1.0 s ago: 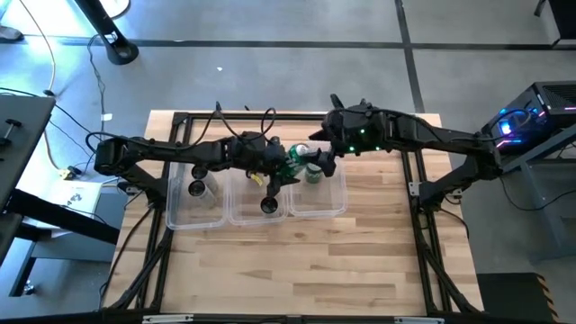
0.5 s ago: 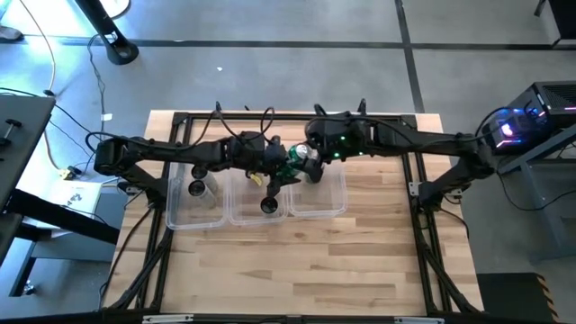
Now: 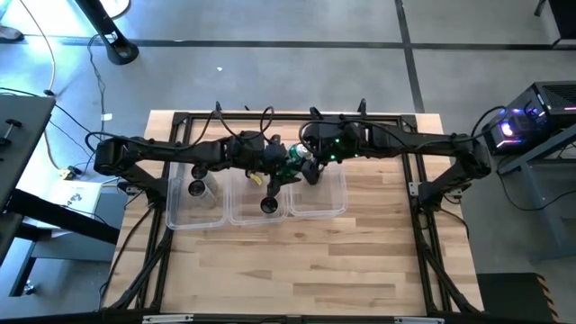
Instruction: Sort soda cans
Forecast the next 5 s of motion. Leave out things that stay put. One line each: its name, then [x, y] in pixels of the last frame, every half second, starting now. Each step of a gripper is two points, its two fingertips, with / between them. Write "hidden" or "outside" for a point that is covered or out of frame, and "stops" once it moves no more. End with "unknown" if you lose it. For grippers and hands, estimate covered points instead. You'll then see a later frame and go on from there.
green soda can: [296, 158] [307, 172] [316, 182] [321, 187] [327, 192] stops
robot's left gripper: [301, 163]/[301, 180] [281, 152]/[283, 172] [256, 109]/[258, 129] [253, 118]/[254, 131] [250, 116]/[252, 129] [238, 107]/[239, 121] [229, 126]/[229, 137] [230, 150]/[230, 150] [227, 164]/[227, 164] [235, 175]/[235, 175] [236, 177]/[236, 177]
robot's right gripper: [289, 165]/[295, 152] [313, 159]/[321, 146] [312, 190]/[320, 178] [314, 191]/[323, 180] [312, 193]/[325, 179] [304, 189]/[316, 174] [302, 162]/[312, 145] [330, 147]/[330, 147] [345, 142]/[345, 142] [356, 146]/[356, 146] [362, 169]/[362, 169]

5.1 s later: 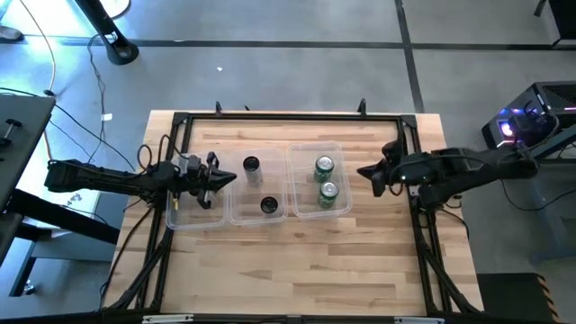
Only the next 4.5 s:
robot's left gripper: [237, 178]/[237, 178] [237, 178]/[237, 178] [237, 178]/[237, 178] [237, 178]/[237, 178] [222, 176]/[222, 176] [211, 171]/[211, 171] stops
robot's right gripper: [358, 171]/[358, 171] [355, 172]/[355, 172] [357, 174]/[357, 174] [355, 186]/[355, 186] [364, 174]/[364, 174] stops

